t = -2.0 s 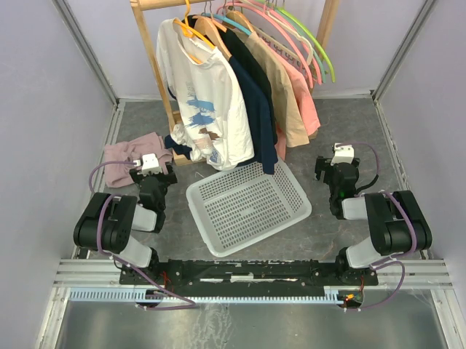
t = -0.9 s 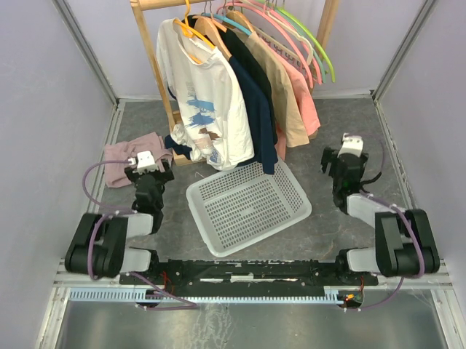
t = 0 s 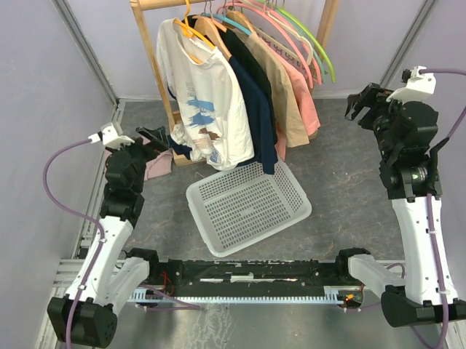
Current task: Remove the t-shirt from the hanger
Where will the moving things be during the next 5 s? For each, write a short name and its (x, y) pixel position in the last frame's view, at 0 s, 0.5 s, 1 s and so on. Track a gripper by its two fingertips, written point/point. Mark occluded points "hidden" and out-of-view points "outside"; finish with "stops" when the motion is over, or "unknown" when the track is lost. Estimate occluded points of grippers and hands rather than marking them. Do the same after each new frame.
robot's left gripper: (142, 137)/(162, 127) (151, 136)/(173, 128) (170, 137)/(194, 132) (174, 139)/(198, 134) (171, 138)/(196, 134) stops
robot's right gripper: (352, 96)/(379, 102) (330, 87)/(354, 88) (318, 74)/(336, 72) (302, 74)/(317, 71) (294, 72)/(307, 69) (289, 73)/(302, 70) (278, 77)/(292, 72) (274, 79)/(289, 72) (275, 74)/(287, 69) (276, 71)/(283, 68) (275, 72)/(278, 71)

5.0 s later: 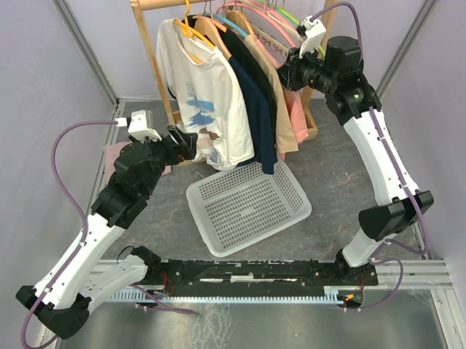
salmon pink t-shirt: (286, 97) (291, 92) (298, 84) (298, 92) (298, 99) (297, 104) (298, 104) (299, 102) stops
wooden hanger: (250, 39) (258, 38) (266, 35) (264, 38) (263, 40) (262, 41) (262, 38) stops
robot's right gripper: (276, 72)/(278, 71) (285, 61)/(288, 60) (301, 43)/(301, 43) (297, 58)/(297, 58) (302, 68)/(302, 68) (307, 77)/(314, 75) (288, 65)/(303, 58) (283, 59)/(296, 54) (286, 55)/(298, 50) (285, 58)/(296, 53) (283, 61)/(288, 59)

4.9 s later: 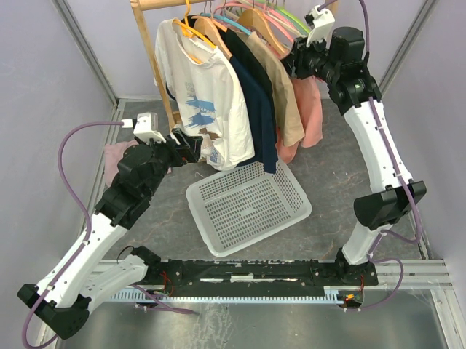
salmon pink t-shirt: (298, 100) (296, 99) (295, 87) (304, 108) (316, 126) (324, 130) (320, 139) (318, 143) (320, 145) stops
wooden hanger: (262, 37) (264, 35) (271, 27) (282, 47) (303, 68) (327, 76) (310, 83) (306, 87) (310, 90) (312, 90) (314, 90)
robot's left gripper: (175, 140)/(200, 137) (176, 140)/(201, 137) (178, 140)/(203, 138) (182, 135)/(206, 134) (189, 123)/(213, 125) (200, 113)/(224, 115) (221, 100)/(245, 104) (258, 93)/(283, 100) (275, 88)/(301, 94) (287, 87)/(292, 88) (297, 86)/(297, 86)
robot's right gripper: (282, 61)/(290, 58) (283, 61)/(284, 61) (295, 49)/(297, 49) (306, 73)/(308, 73) (332, 102)/(334, 101) (354, 120)/(357, 119) (336, 120)/(338, 119) (331, 127)/(333, 126) (338, 133)/(340, 132) stops

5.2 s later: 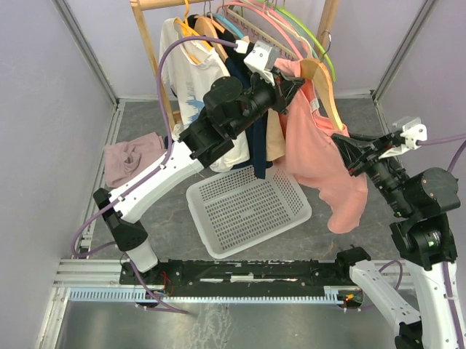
salmon pink t-shirt: (320, 148) (318, 145) (317, 145) (317, 147) (317, 149) (317, 152) (316, 154) (315, 156) (307, 154) (301, 150) (302, 145)
wooden hanger: (315, 90) (318, 88) (318, 91) (317, 93) (316, 94) (314, 96) (312, 98) (309, 99) (302, 96) (295, 89) (293, 85)
robot's left gripper: (304, 80)/(304, 80) (314, 80)/(314, 80) (327, 98)/(327, 98) (313, 99)/(324, 107) (292, 80)/(318, 96) (306, 54)/(335, 72) (304, 56)/(329, 71) (315, 63)/(315, 63) (306, 55)/(306, 55) (295, 51)/(295, 51) (291, 44)/(291, 44)
robot's right gripper: (335, 132)/(337, 131) (332, 129)/(334, 129) (330, 130)/(331, 129) (329, 130)/(331, 130) (331, 131)/(333, 131) (329, 133)/(331, 132) (328, 136)/(330, 135) (326, 137)/(328, 136) (325, 152)/(344, 143) (325, 170)/(343, 161) (328, 177)/(329, 176)

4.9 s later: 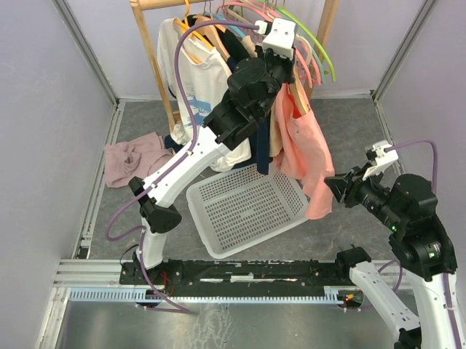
wooden hanger: (293, 84) (293, 89) (296, 92) (295, 91) (292, 88) (290, 86) (290, 86) (292, 88) (296, 94) (298, 97) (300, 100)
robot's left gripper: (291, 44)/(291, 44) (282, 36)/(282, 36) (280, 37)/(280, 37) (275, 36)/(275, 36) (273, 35)/(273, 35) (270, 31)/(270, 31) (271, 33)/(271, 33) (271, 32)/(271, 32) (275, 36)/(275, 36) (276, 38)/(276, 38) (277, 39)/(277, 39)
robot's right gripper: (326, 177)/(331, 175) (337, 180)/(337, 180) (338, 181)/(338, 181) (335, 180)/(335, 180) (330, 179)/(332, 179) (326, 172)/(340, 170) (320, 157)/(330, 155) (323, 148)/(323, 148) (329, 164)/(329, 164) (329, 169)/(329, 169) (327, 171)/(327, 171)

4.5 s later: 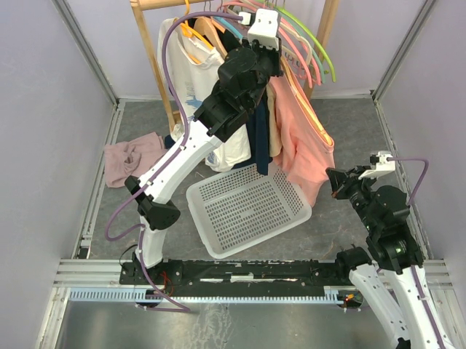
salmon pink t-shirt: (301, 141) (299, 141) (297, 141) (292, 135) (289, 133) (291, 139) (293, 142) (298, 143) stops
wooden hanger: (299, 97) (300, 100) (301, 103) (298, 101) (298, 104) (302, 115) (310, 123) (318, 127) (323, 132) (327, 136) (332, 138)
robot's left gripper: (276, 38)/(276, 38) (277, 39)/(277, 39) (278, 39)/(278, 39) (270, 28)/(270, 28) (283, 40)/(283, 40) (294, 50)/(294, 50) (303, 58)/(303, 58) (310, 61)/(310, 61) (311, 65)/(318, 67) (290, 75)/(313, 85) (275, 89)/(296, 98)
robot's right gripper: (329, 169)/(329, 169) (327, 171)/(327, 171) (323, 172)/(323, 172) (318, 177)/(330, 178) (347, 144)/(366, 145) (331, 116)/(351, 112) (311, 112)/(328, 107) (313, 110)/(323, 107) (318, 112)/(318, 112) (325, 117)/(326, 117) (332, 120)/(333, 120)

